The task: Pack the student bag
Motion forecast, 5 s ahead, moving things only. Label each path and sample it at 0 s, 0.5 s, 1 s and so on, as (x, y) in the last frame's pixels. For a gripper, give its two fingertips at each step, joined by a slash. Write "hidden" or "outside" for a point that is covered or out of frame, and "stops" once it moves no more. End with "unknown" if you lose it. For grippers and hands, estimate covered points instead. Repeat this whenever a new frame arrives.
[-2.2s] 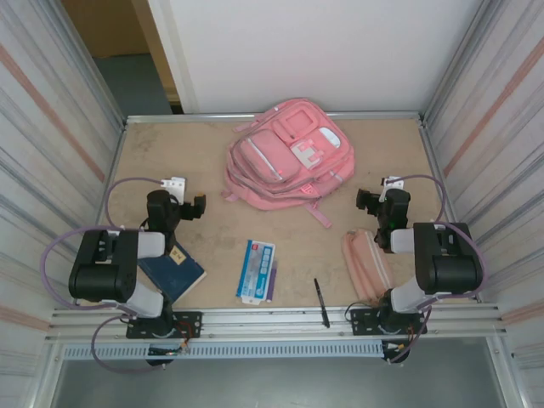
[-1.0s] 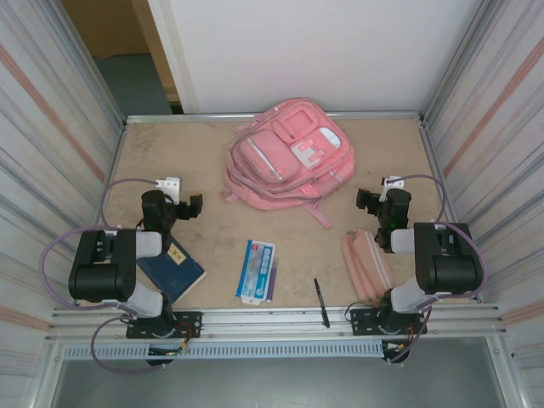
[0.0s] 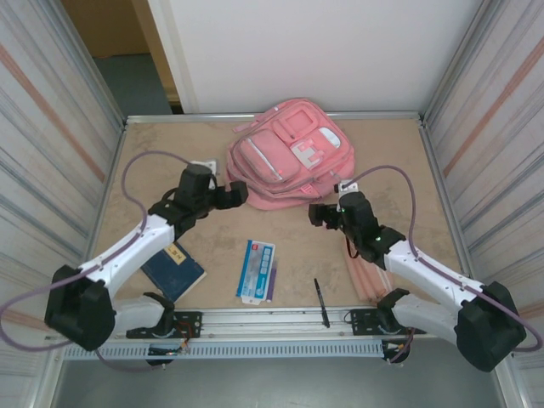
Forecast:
pink backpack: (290, 155) (290, 155) (290, 155) (290, 155) (290, 155) (289, 156) (288, 157) (287, 159) (283, 161) (278, 163) (274, 166)
robot's left gripper: (218, 191)/(245, 188) (228, 193)/(245, 187) (226, 193)/(237, 187) (223, 191)/(237, 181) (227, 193)/(239, 184) (230, 189)/(238, 184) (235, 187)/(236, 186) (235, 183)/(236, 183) (237, 180)/(237, 180) (233, 182)/(233, 182) (230, 182)/(231, 182)
robot's right gripper: (314, 205)/(341, 202) (306, 219)/(333, 215) (308, 219)/(335, 214) (299, 224)/(326, 218) (296, 227)/(323, 220) (293, 230)/(313, 225) (305, 215)/(316, 214) (312, 211)/(323, 211) (314, 207)/(324, 206) (314, 211)/(322, 210) (309, 212)/(309, 212)

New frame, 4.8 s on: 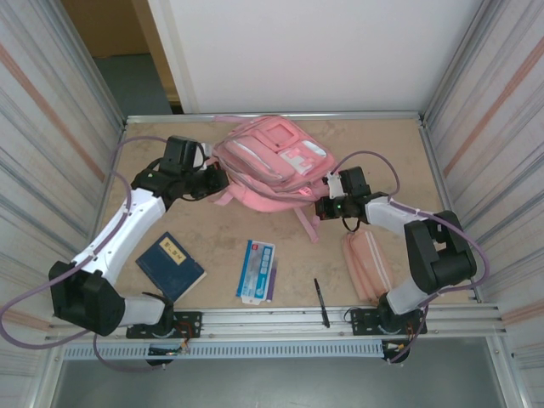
robot's left gripper: (231, 181)/(231, 181) (229, 183)/(229, 183) (229, 183)/(229, 183) (227, 177)/(227, 177) (223, 176)/(223, 176) (222, 174)/(223, 174) (223, 174)/(223, 174) (225, 175)/(225, 175) stops
robot's right gripper: (315, 209)/(315, 209) (303, 227)/(310, 225) (306, 214)/(313, 213) (307, 213)/(307, 213) (302, 218)/(303, 218) (299, 225)/(301, 225) (303, 225)/(303, 225) (300, 226)/(308, 222) (303, 221)/(313, 217) (303, 218)/(307, 216) (302, 220)/(302, 220)

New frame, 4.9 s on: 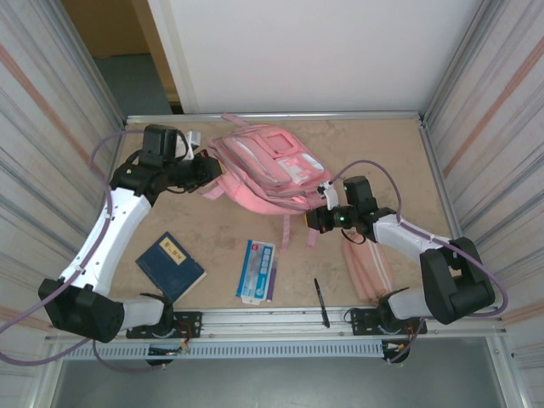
pink backpack: (269, 171) (270, 172) (278, 175) (286, 177) (293, 180) stops
robot's left gripper: (226, 171)/(226, 170) (226, 169)/(226, 168) (235, 165)/(235, 165) (241, 180)/(242, 180) (242, 183)/(242, 183) (230, 190)/(240, 186) (258, 224)/(269, 225) (266, 229)/(274, 229) (268, 232)/(276, 231) stops
robot's right gripper: (302, 219)/(302, 219) (297, 225)/(298, 225) (293, 219)/(293, 218) (278, 228)/(278, 228) (265, 228)/(265, 228) (265, 235)/(272, 234) (296, 210)/(306, 208) (300, 211)/(310, 210) stops

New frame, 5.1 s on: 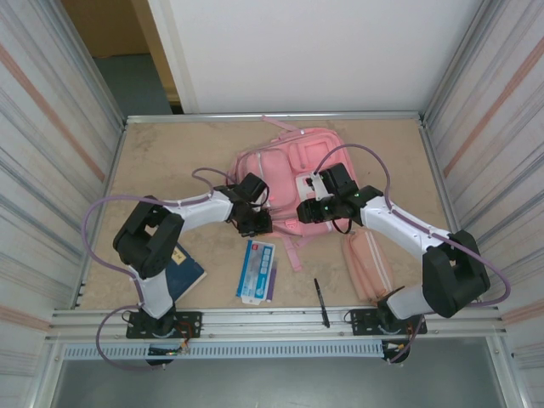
robot's left gripper: (269, 233)/(272, 232) (269, 231)/(270, 230) (266, 226)/(267, 226) (262, 222)/(263, 222) (243, 208)/(243, 208) (249, 211)/(249, 211) (256, 215)/(256, 215) (252, 218)/(262, 219) (256, 227)/(267, 229) (254, 224)/(259, 225) (257, 222)/(262, 223)
robot's right gripper: (298, 214)/(309, 212) (297, 216)/(308, 214) (283, 228)/(292, 224) (273, 228)/(282, 220) (283, 223)/(283, 223) (291, 225)/(294, 220) (275, 222)/(281, 214) (277, 222)/(283, 215) stops

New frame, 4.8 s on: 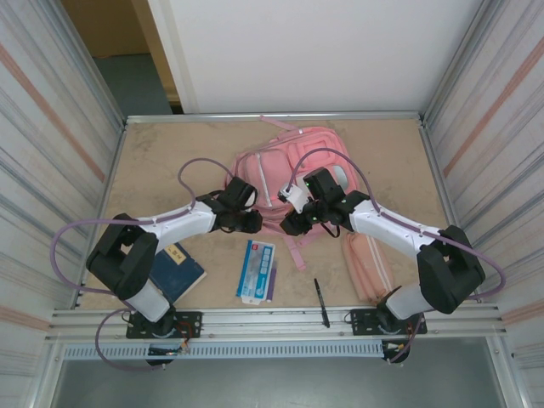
robot's left gripper: (257, 224)/(262, 225) (258, 221)/(262, 222) (258, 225)/(263, 226) (259, 226)/(266, 227) (264, 228)/(269, 228) (269, 228)/(270, 228) (269, 224)/(269, 224) (269, 221)/(269, 221) (269, 218)/(269, 218) (253, 211)/(253, 211) (243, 204)/(243, 204)
robot's right gripper: (280, 225)/(285, 218) (280, 227)/(285, 220) (280, 228)/(285, 221) (280, 227)/(285, 220) (280, 227)/(286, 220) (284, 225)/(291, 218) (279, 230)/(286, 222) (273, 237)/(284, 215) (279, 219)/(280, 218) (283, 222)/(283, 221) (288, 221)/(288, 220)

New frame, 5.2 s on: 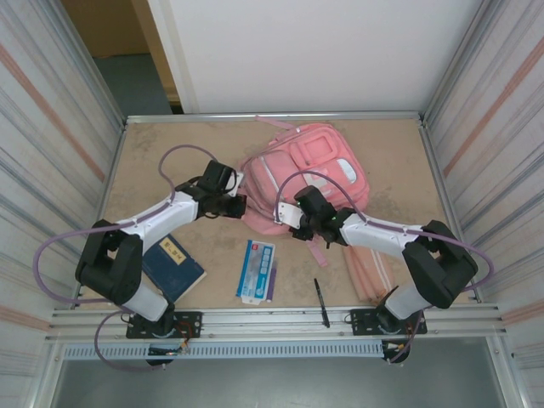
pink backpack: (304, 179) (309, 183) (309, 183) (309, 183) (310, 181) (310, 178) (312, 178) (313, 178) (312, 179) (282, 182) (270, 184)
robot's left gripper: (246, 208)/(247, 208) (261, 212)/(261, 212) (254, 217)/(263, 217) (257, 222)/(268, 221) (239, 215)/(245, 213) (250, 226)/(255, 225) (279, 238)/(285, 236) (255, 198)/(266, 195) (253, 208)/(265, 205) (256, 228)/(261, 228) (245, 228)/(258, 227)
robot's right gripper: (290, 224)/(292, 218) (277, 234)/(282, 216) (276, 237)/(280, 220) (277, 240)/(281, 226) (276, 227)/(276, 227) (287, 225)/(288, 218) (305, 197)/(332, 183) (347, 196)/(363, 206) (337, 206)/(347, 212) (321, 190)/(331, 195) (313, 184)/(324, 188)

